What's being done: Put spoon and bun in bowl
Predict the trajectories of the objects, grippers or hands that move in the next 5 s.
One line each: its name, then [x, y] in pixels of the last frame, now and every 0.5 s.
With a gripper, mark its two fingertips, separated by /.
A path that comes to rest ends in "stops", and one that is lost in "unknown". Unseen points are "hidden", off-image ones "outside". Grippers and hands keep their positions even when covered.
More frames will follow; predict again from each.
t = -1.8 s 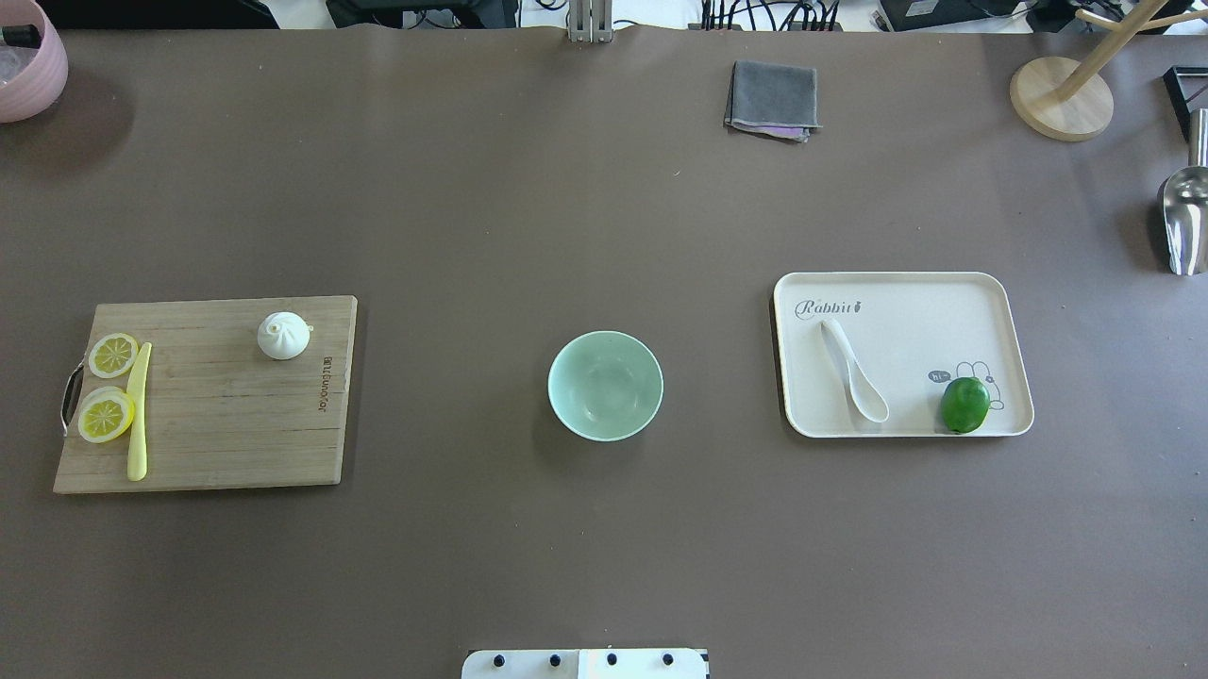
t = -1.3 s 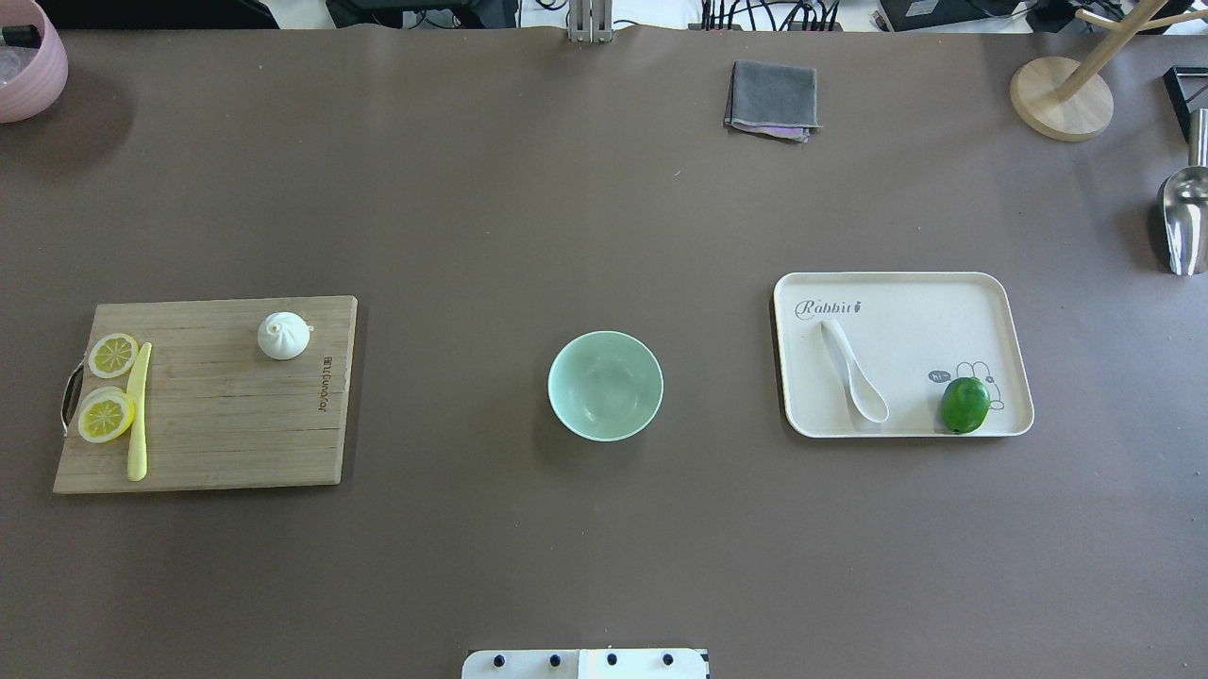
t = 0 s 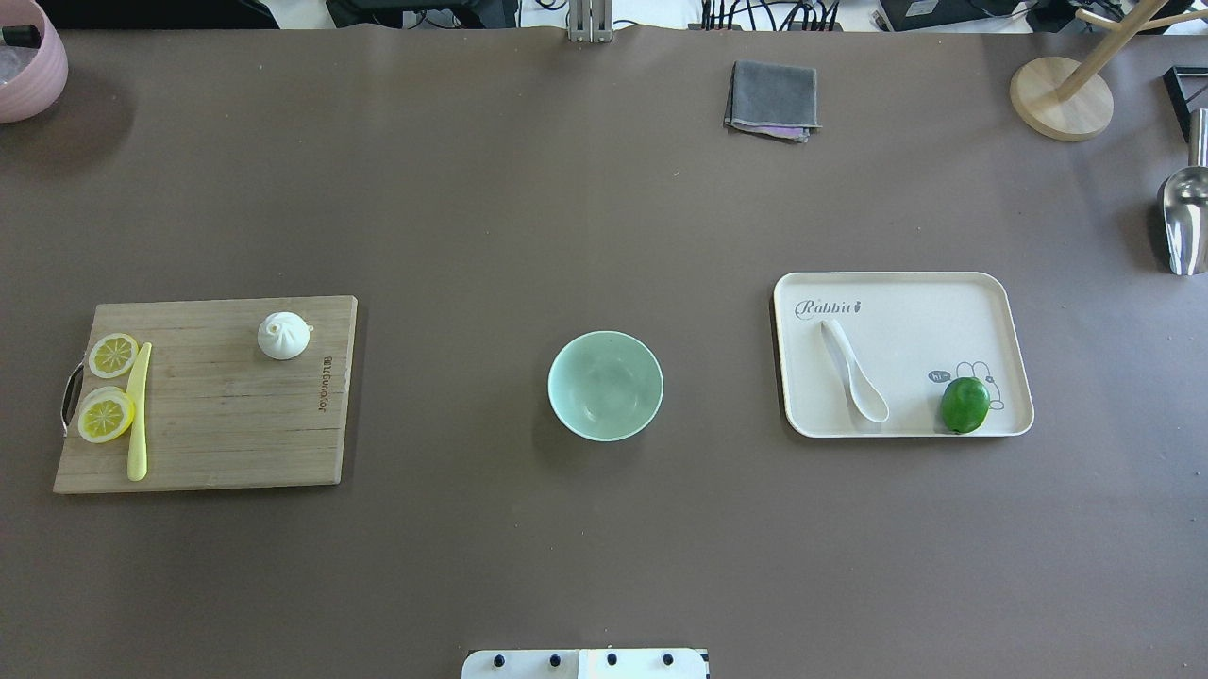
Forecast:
white ceramic spoon: [857, 373] [857, 373] [857, 373] [857, 373] [857, 373] [857, 373] [857, 373] [857, 373] [852, 373] [810, 330] [748, 302]
robot's left gripper: outside outside outside outside/[38, 177] [147, 173]/[205, 200] [218, 208]/[272, 236] [228, 212]/[280, 241] [228, 213]/[280, 242] [228, 214]/[280, 243] [227, 214]/[279, 243] [234, 244]/[284, 275]
robot's right gripper: outside outside outside [1130, 231]/[1194, 213] [1008, 259]/[1064, 237] [879, 306]/[936, 284] [835, 358]/[892, 339] [836, 370]/[874, 357] [833, 368]/[848, 364] [816, 319]/[829, 317] [736, 265]/[750, 267]

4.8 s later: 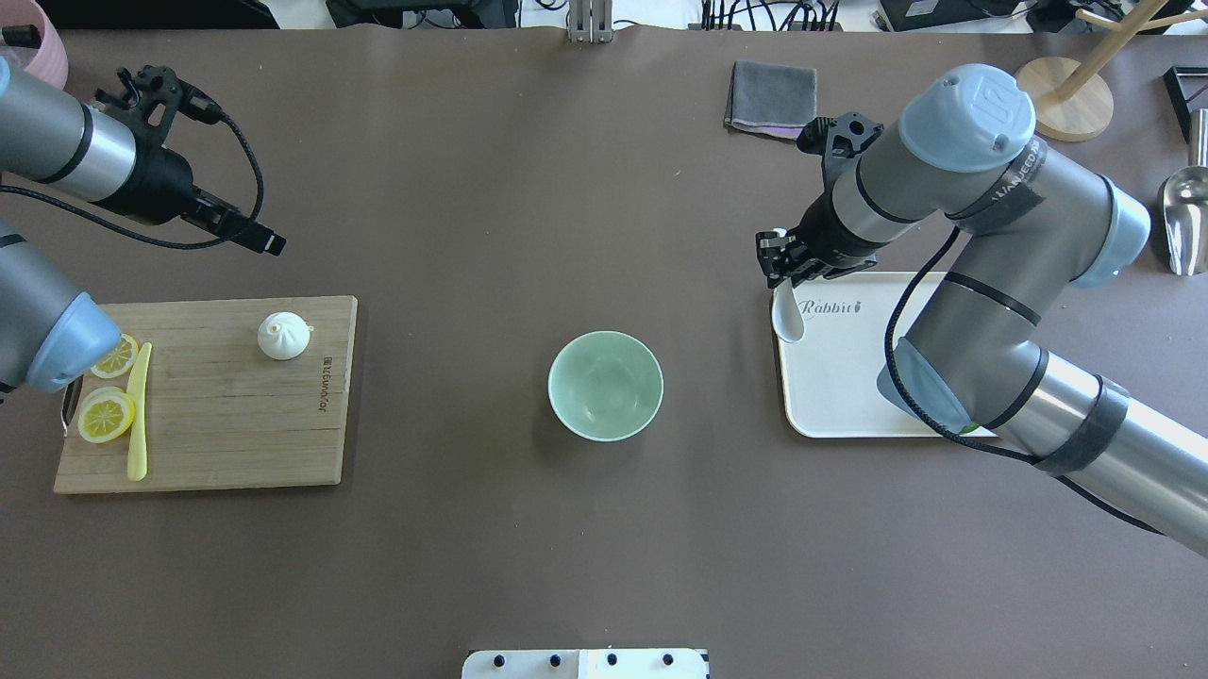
white ceramic spoon: [785, 304] [706, 300] [664, 314] [648, 333] [626, 363] [618, 380] [611, 373] stops
white steamed bun: [283, 336] [283, 336] [283, 336] [289, 331] [307, 306] [317, 268] [346, 250] [441, 283] [587, 361] [599, 375] [592, 380]
robot's left gripper: [228, 220]/[279, 249] [237, 273]/[285, 306] [243, 303]/[289, 337] [259, 319]/[299, 350] [295, 299]/[309, 308] [310, 256]/[319, 261] [330, 247]/[337, 250] [437, 284]/[444, 286] [589, 369]/[597, 371] [605, 372]/[623, 376] [573, 357]/[643, 370]
robot's right gripper: [772, 282]/[786, 283] [696, 268]/[711, 272] [658, 284]/[673, 288] [643, 296]/[658, 300] [619, 331]/[634, 334] [608, 361]/[623, 363] [593, 334]/[643, 344] [693, 259]/[765, 275] [816, 252]/[885, 258] [835, 250]/[903, 256] [845, 241]/[913, 248]

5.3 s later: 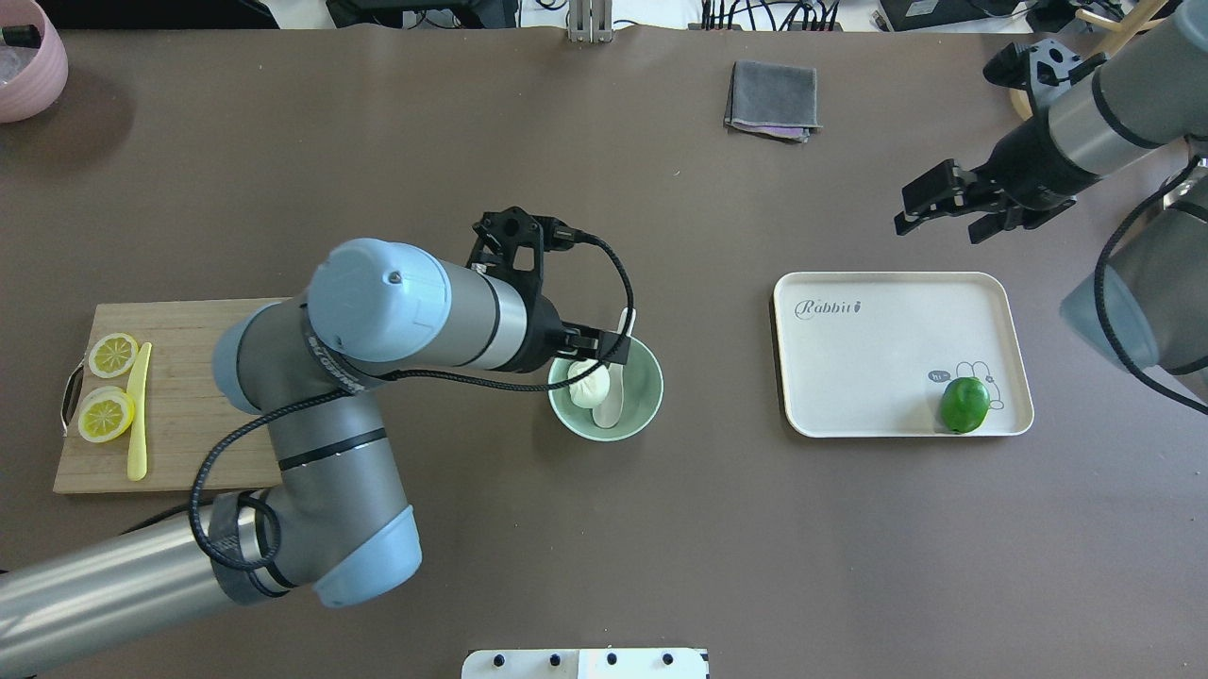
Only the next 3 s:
robot's left gripper: [547, 338]/[618, 351] [313, 242]/[389, 263] [82, 189]/[162, 203] outside outside outside outside
robot's right gripper: [897, 230]/[965, 238] [1109, 257]/[1174, 251] outside outside outside outside outside

